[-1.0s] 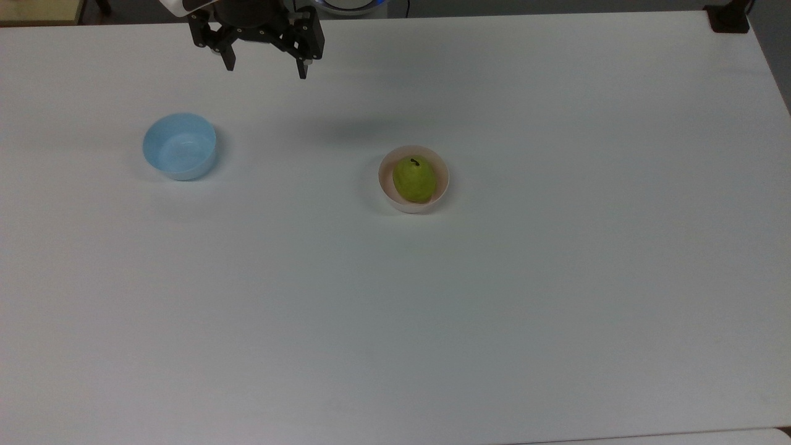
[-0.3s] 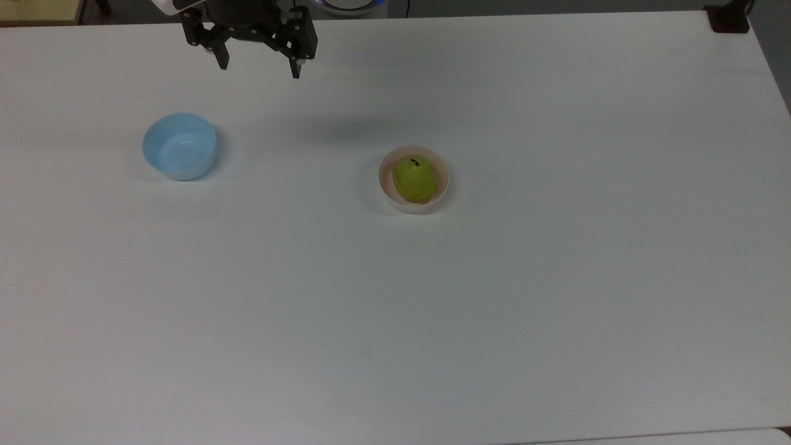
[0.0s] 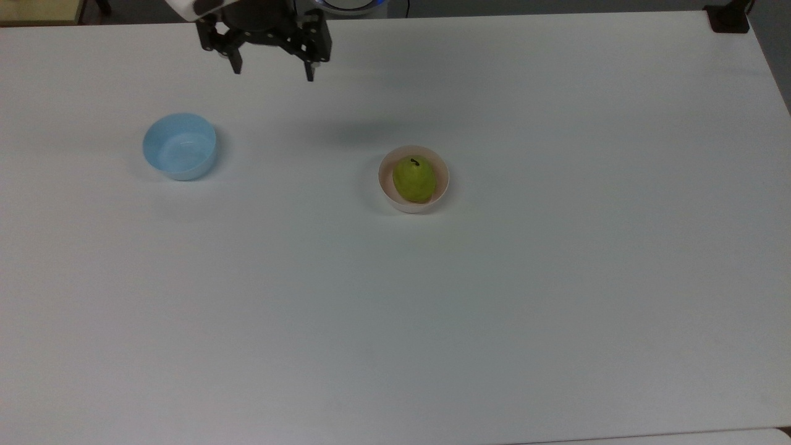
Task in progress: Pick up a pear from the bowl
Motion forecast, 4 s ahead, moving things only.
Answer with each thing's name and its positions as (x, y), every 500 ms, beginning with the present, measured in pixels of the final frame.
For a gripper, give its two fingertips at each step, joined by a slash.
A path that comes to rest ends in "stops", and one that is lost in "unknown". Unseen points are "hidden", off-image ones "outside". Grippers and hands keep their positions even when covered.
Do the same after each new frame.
green pear: (414, 179) (414, 179) (414, 179) (414, 179) (411, 175) (379, 152) (312, 148) (300, 177) (302, 189)
gripper: (241, 68)/(308, 77) (351, 110)/(413, 107) (390, 167)/(443, 160) (386, 176)/(429, 169) (393, 175)/(424, 170) (367, 144)/(403, 141) (281, 138)/(318, 137) (282, 176)/(316, 175) (263, 170)/(321, 173)

